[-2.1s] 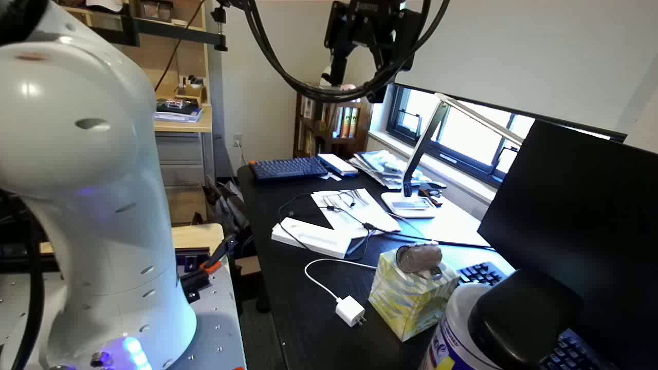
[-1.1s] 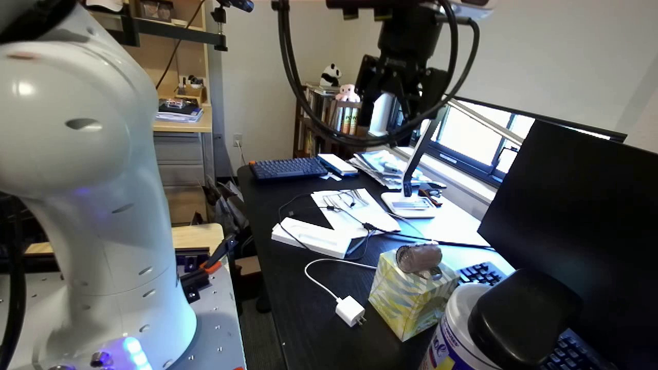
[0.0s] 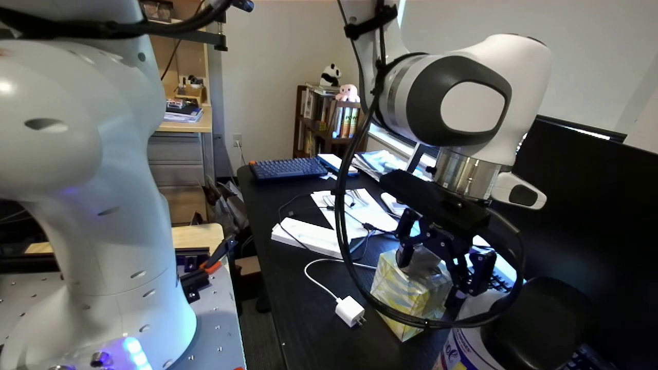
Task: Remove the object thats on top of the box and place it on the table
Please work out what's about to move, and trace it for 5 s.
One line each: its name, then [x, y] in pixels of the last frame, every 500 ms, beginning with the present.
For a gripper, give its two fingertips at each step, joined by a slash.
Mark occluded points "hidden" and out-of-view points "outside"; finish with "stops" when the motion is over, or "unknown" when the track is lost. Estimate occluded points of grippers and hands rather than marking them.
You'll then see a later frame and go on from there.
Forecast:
gripper: [448, 304]/[405, 268] [447, 303]/[405, 268] [439, 292]/[397, 258] [420, 220]/[377, 192] [416, 223]/[373, 194] [428, 223]/[384, 196] [435, 238]/[392, 211] [439, 248]/[398, 221] [441, 258]/[402, 231] [439, 261]/[404, 234] [430, 257]/[410, 241]

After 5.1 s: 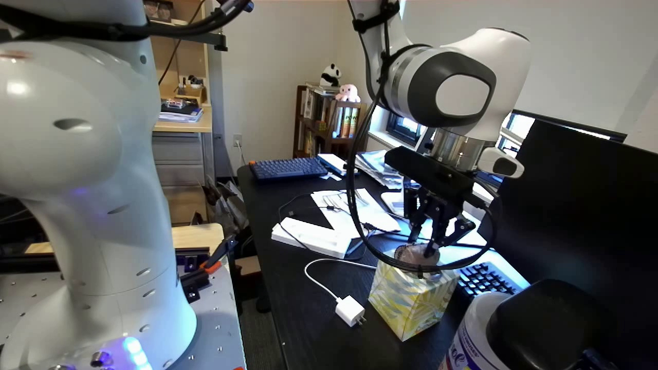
brown cylindrical roll: [416, 258] [416, 256] [414, 253] [422, 239] [450, 184] [482, 122] [537, 116] [579, 128] [611, 152] [651, 250] hidden
yellow patterned tissue box: [413, 294] [412, 291] [410, 288] [412, 281] stops
gripper: [428, 256]/[412, 243] [423, 251]/[419, 248] [418, 245]/[417, 243] [421, 237]/[419, 235] [459, 181]/[457, 179] [483, 98]/[480, 97] [532, 72]/[529, 71] [628, 130]/[623, 128] [628, 133]/[624, 131] outside outside

